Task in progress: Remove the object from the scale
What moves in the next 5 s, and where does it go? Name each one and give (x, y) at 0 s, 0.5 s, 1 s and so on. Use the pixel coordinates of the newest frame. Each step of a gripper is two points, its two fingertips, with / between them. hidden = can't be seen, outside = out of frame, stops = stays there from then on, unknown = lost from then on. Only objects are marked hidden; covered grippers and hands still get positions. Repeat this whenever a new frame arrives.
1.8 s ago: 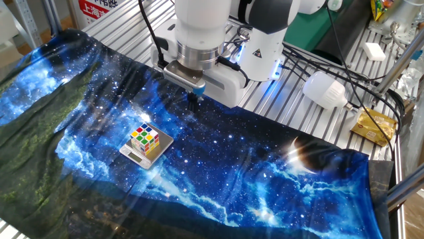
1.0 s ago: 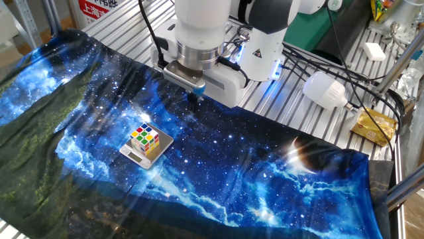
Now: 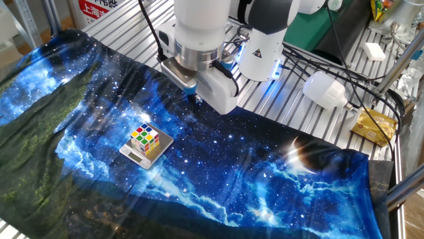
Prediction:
gripper: (193, 111)/(193, 111) (184, 113)/(184, 113) (176, 112)/(176, 112) (170, 112)/(170, 112) (170, 112)/(170, 112) (170, 112)/(170, 112) (170, 112)/(170, 112) (163, 117)/(163, 117) (152, 122)/(152, 122) (144, 123)/(144, 123) (143, 121)/(143, 121)

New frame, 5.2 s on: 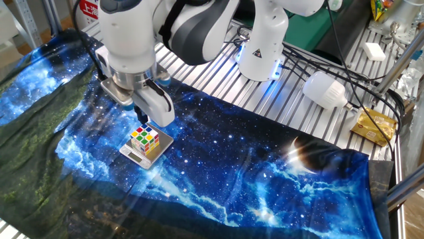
gripper: (143, 121)/(143, 121) (144, 126)/(144, 126) (144, 128)/(144, 128) (143, 128)/(143, 128) (144, 128)/(144, 128) (144, 127)/(144, 127) (145, 127)/(145, 127) (148, 127)/(148, 127) (147, 129)/(147, 129) stops

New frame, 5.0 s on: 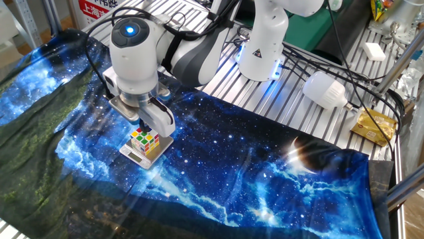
gripper: (145, 131)/(145, 131) (145, 131)/(145, 131) (145, 131)/(145, 131) (145, 131)/(145, 131) (135, 124)/(155, 141) (136, 127)/(156, 144) (137, 129)/(157, 145) stops

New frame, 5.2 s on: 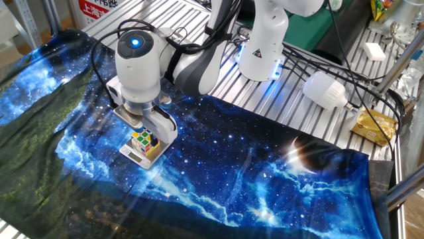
Rubik's cube: (146, 140) (146, 140) (155, 138) (165, 137) (174, 135) (176, 139) (176, 141) (176, 142) (182, 145) (198, 151) (200, 154)
gripper: (137, 131)/(158, 147) (139, 133)/(155, 145) (146, 128)/(159, 139) (160, 124)/(171, 137) (172, 127)/(180, 141) (174, 131)/(180, 146) (173, 133)/(179, 148) (172, 133)/(180, 148) (177, 136)/(188, 149) (192, 142)/(203, 155) (195, 143)/(207, 156)

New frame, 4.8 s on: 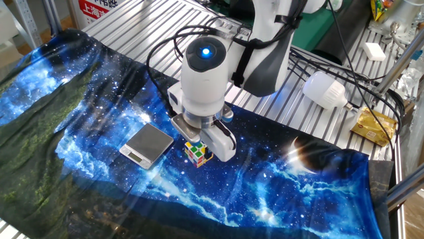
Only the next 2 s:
Rubik's cube: (199, 152) (200, 158) (200, 163) (200, 164) (203, 168)
gripper: (195, 143)/(207, 156) (195, 148)/(208, 160) (195, 154)/(208, 165) stops

